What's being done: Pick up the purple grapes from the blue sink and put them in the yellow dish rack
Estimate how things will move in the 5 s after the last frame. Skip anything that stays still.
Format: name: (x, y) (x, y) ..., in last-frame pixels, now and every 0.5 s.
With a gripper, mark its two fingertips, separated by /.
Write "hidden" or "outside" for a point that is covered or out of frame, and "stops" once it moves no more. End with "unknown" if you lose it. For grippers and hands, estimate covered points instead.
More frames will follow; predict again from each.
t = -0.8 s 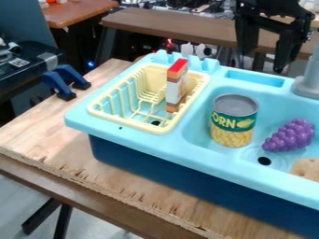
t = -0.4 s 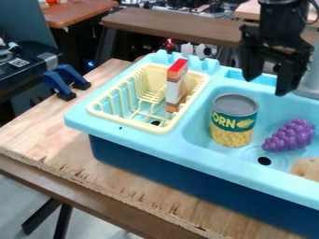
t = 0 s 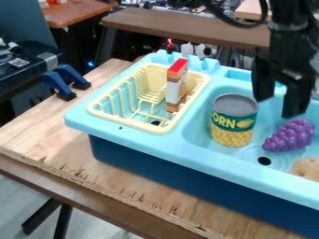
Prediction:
purple grapes: (291, 136) (291, 137) (291, 137) (292, 139) (303, 111) (294, 81) (199, 71) (122, 59) (128, 71) (133, 84) (140, 96)
black robot gripper: (260, 101)/(288, 118) (268, 120)/(291, 138) (275, 134)/(294, 152) (280, 141)/(297, 159) (294, 113)/(309, 131) (287, 85)/(303, 103) (188, 80)/(218, 93) (111, 66)/(142, 73) (116, 80)/(146, 86) (121, 93)/(149, 99) (127, 106)/(156, 112)

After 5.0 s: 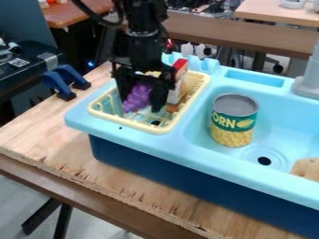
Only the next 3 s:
purple grapes: (140, 96) (143, 109) (140, 110) (142, 110) stops
black robot gripper: (127, 106)/(156, 112) (123, 109)/(155, 114) (128, 109)/(159, 116) (155, 94)/(188, 102) (181, 79)/(216, 87) stops

